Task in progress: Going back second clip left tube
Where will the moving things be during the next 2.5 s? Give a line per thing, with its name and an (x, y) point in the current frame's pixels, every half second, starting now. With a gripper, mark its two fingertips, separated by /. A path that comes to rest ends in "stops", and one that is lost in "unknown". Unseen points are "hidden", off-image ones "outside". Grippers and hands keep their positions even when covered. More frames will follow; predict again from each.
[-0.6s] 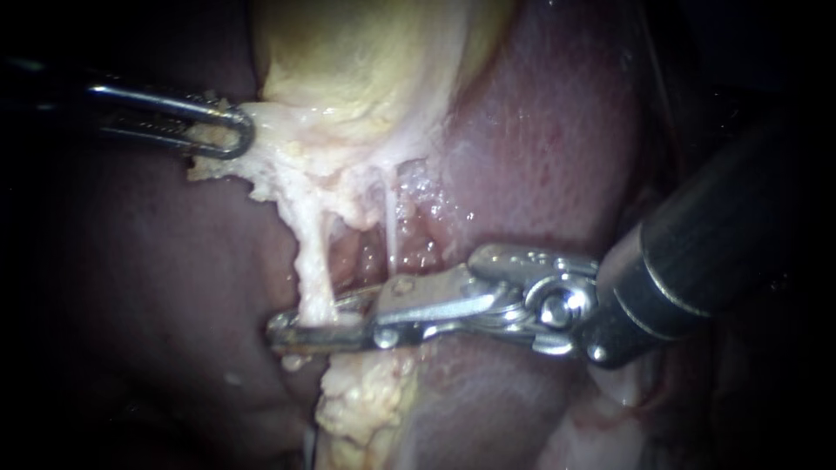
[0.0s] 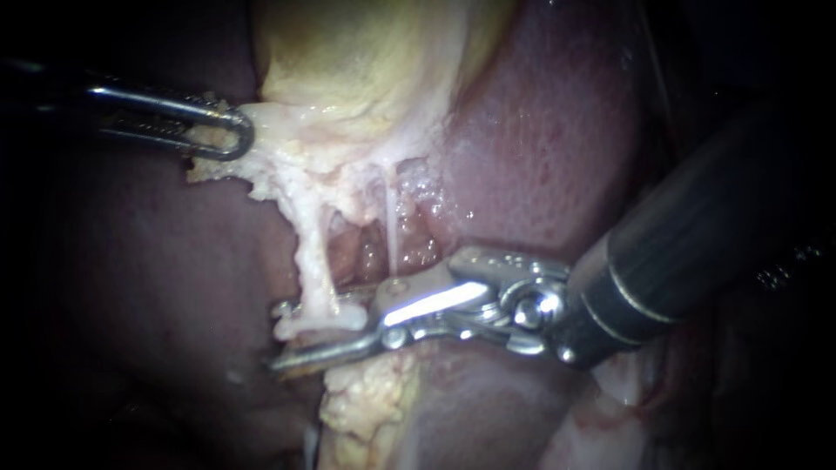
white surgical clip: (321, 321) (323, 286) (325, 285) (327, 291) (343, 298) (355, 304)
yellowish gallbladder with pale duct: (362, 99) (359, 95) (358, 95) (358, 97) (370, 104) (380, 110)
left gripper: (252, 131)/(244, 145) (249, 132)/(242, 146) (247, 132)/(239, 146) (244, 132)/(236, 146) (278, 149)/(268, 164) (306, 163)/(294, 178)
right gripper: (273, 308)/(273, 367) (282, 269)/(282, 328) (308, 256)/(307, 316) (430, 242)/(427, 319) (466, 238)/(466, 317) (495, 235)/(496, 316)

